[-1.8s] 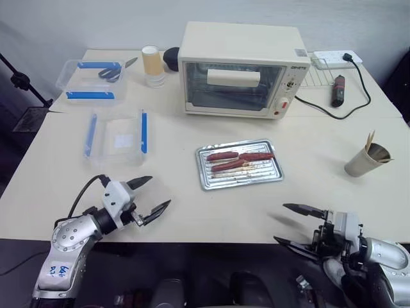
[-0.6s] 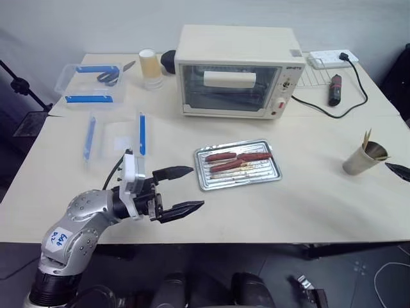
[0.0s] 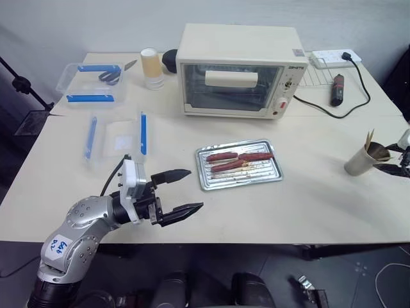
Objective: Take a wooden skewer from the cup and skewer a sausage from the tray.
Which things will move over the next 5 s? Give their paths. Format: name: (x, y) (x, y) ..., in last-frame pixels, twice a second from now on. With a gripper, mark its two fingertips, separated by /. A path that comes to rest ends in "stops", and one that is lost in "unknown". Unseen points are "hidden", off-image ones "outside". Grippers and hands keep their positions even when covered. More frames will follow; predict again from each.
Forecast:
wooden skewer: (374, 162) (375, 160) (319, 158) (263, 155) (227, 161) (227, 166) (186, 158) (158, 177) (153, 184) stops
red sausage: (228, 166) (228, 166) (229, 166) (231, 166) (229, 166) (229, 166) (227, 166) (226, 165) (223, 165) (222, 165) (219, 172)
left gripper: (191, 172)/(204, 203) (190, 171)/(203, 203) (201, 162)/(214, 194) (213, 152)/(225, 186) (225, 148)/(238, 179) (231, 164)/(233, 168) (181, 160)/(183, 164) (157, 177)/(159, 180) (153, 184)/(155, 187) stops
right gripper: (384, 148)/(373, 166) (378, 155)/(375, 159) (329, 150)/(328, 154) (280, 146)/(280, 150) (251, 150)/(251, 154) (249, 153)/(249, 157) (283, 161)/(279, 187) (261, 145)/(257, 171) (246, 142)/(244, 167) (227, 152)/(228, 179) (218, 164)/(219, 182)

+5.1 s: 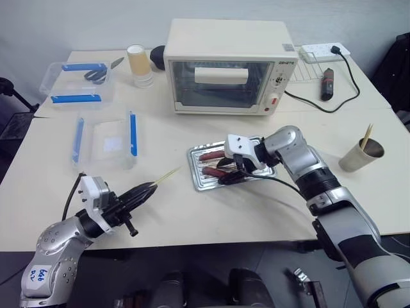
wooden skewer: (155, 184) (157, 185) (162, 193) (169, 199) (173, 201) (179, 202) (181, 205) (181, 204) (184, 202) stops
red sausage: (218, 174) (219, 171) (226, 175) (231, 180) (229, 187) (228, 189) (229, 192) (229, 193) stops
left gripper: (156, 182)/(158, 185) (157, 183)/(159, 187) (163, 191)/(165, 195) (169, 198)/(171, 202) (175, 199)/(176, 203) (179, 200)/(180, 205) (179, 203)/(180, 207) (180, 202)/(181, 206) (183, 200)/(184, 205) stops
right gripper: (217, 166)/(218, 182) (215, 168)/(215, 178) (222, 172)/(223, 181) (228, 176)/(228, 185) (226, 183)/(227, 192) (225, 186)/(226, 195) (225, 188)/(226, 197) stops

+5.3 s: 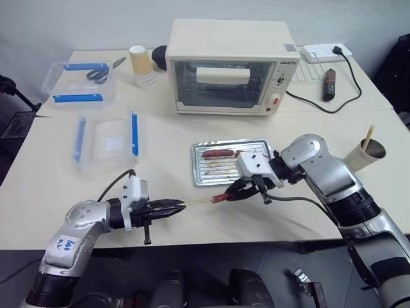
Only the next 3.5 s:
wooden skewer: (186, 204) (199, 199) (206, 195) (207, 194) (194, 192) (163, 172) (132, 152) (116, 141)
red sausage: (229, 196) (234, 193) (238, 191) (239, 189) (224, 184) (187, 162) (149, 140) (129, 129)
left gripper: (184, 202)/(186, 207) (198, 197)/(199, 201) (205, 194)/(206, 198) (206, 193)/(207, 197) (192, 190)/(194, 193) (157, 166)/(164, 167) (123, 142)/(135, 142) (102, 128)/(124, 126)
right gripper: (225, 191)/(227, 200) (227, 189)/(228, 198) (227, 188)/(228, 198) (227, 185)/(232, 202) (233, 173)/(243, 205) (247, 155)/(247, 188) (261, 137)/(252, 172) (270, 129)/(256, 164)

